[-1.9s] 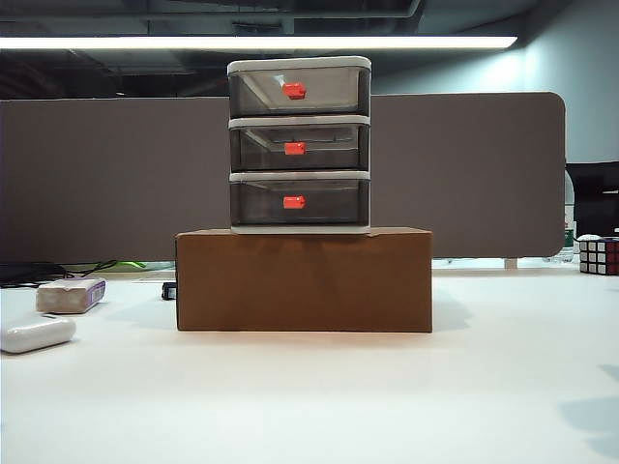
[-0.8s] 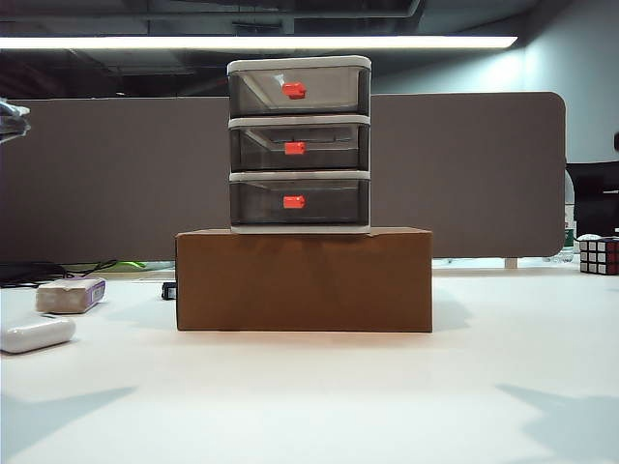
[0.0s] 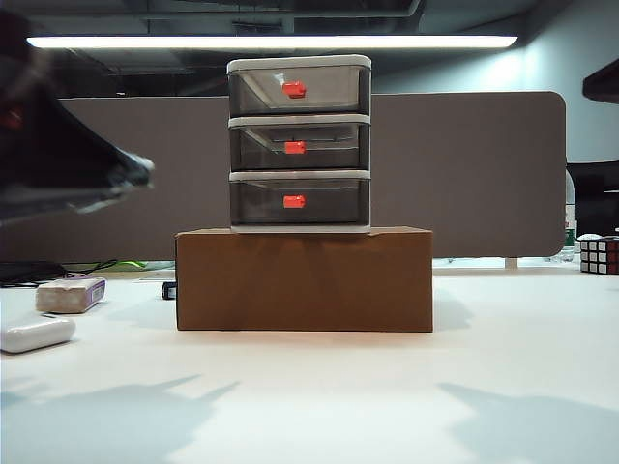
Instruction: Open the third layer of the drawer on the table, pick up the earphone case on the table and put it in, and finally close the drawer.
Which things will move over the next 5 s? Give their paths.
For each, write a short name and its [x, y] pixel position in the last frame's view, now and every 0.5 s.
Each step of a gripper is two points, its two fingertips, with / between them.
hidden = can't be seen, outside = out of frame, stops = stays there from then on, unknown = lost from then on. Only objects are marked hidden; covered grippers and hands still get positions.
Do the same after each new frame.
robot's left gripper: [120, 182]/[145, 169] [246, 166]/[270, 157] [265, 217]/[293, 215] [273, 215]/[306, 211] [272, 204]/[304, 200] [284, 212]/[315, 209] [288, 197]/[319, 193] [291, 208]/[322, 208] [304, 207]/[306, 207] stops
robot's right gripper: [587, 96]/[587, 96] [512, 115]/[512, 115] [481, 109]/[481, 109] [481, 109]/[481, 109] [481, 109]/[481, 109] [481, 109]/[481, 109] [481, 109]/[481, 109] [481, 108]/[481, 108] [481, 108]/[481, 108] [420, 84]/[420, 84] [328, 106]/[328, 106]

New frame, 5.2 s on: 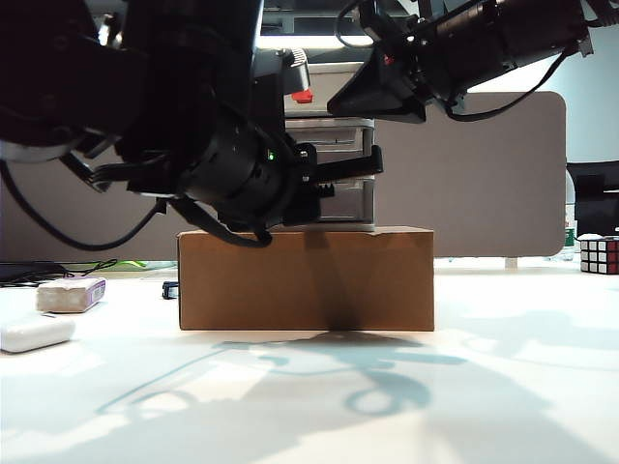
white earphone case: [37, 334] [37, 334] [37, 334] [37, 334] [37, 334] [37, 334] [37, 334] [38, 334] [42, 329] [61, 257] [187, 143]
robot's left gripper: [303, 209]/[307, 209] [307, 218]/[312, 217] [224, 166]/[250, 162] [49, 173]/[65, 166] [7, 266]/[27, 258] [8, 250]/[50, 260] [23, 320]/[64, 333] [31, 334]/[70, 347] [43, 337]/[65, 344] [68, 256]/[90, 259] [200, 97]/[219, 92]
robot's right gripper: [337, 113]/[337, 113] [342, 120]/[342, 120] [343, 121]/[343, 121] [335, 123]/[335, 123] [326, 125]/[326, 125] [328, 138]/[328, 138] [329, 143]/[329, 143] [330, 148]/[330, 148] [329, 148]/[329, 148] [329, 150]/[329, 150] [331, 125]/[331, 125]

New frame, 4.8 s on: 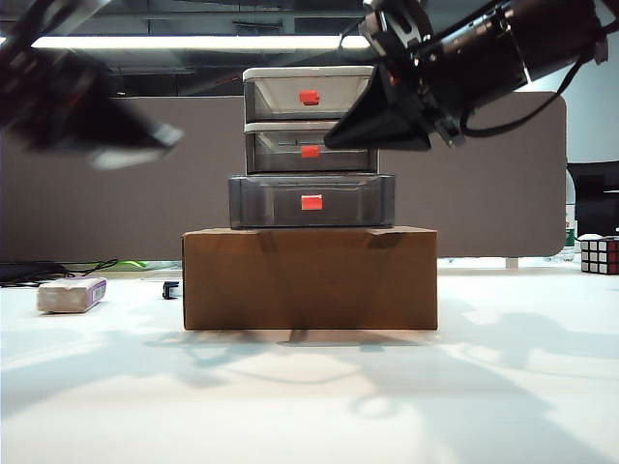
white earphone case: [134, 148] [268, 136] [302, 189] [300, 209] [300, 209] [295, 208] [299, 208] stops
robot's left gripper: [144, 151]/[163, 149] [283, 118]/[303, 113] [313, 172]/[340, 170] [283, 103]/[292, 99] [247, 183]/[248, 182] [280, 221]/[281, 220] [292, 198]/[293, 199] [296, 192]/[298, 193] [219, 119]/[221, 119] [61, 120]/[63, 119] [28, 159]/[30, 158]
robot's right gripper: [330, 146]/[330, 146] [336, 81]/[336, 81] [338, 68]/[338, 68] [338, 68]/[338, 68] [338, 55]/[338, 55] [339, 66]/[339, 66] [340, 71]/[340, 71] [349, 87]/[349, 87] outside [562, 86]/[562, 86] [608, 144]/[608, 144]

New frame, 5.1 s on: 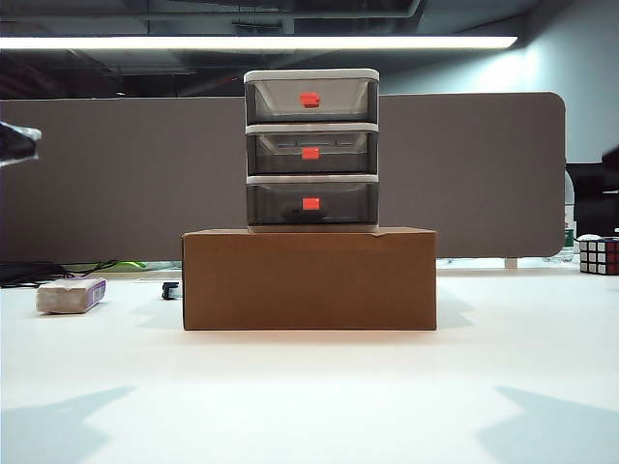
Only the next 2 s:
robot's left gripper: [23, 143]/[25, 143] outside outside outside outside
robot's right gripper: [608, 170]/[608, 170] outside outside outside outside

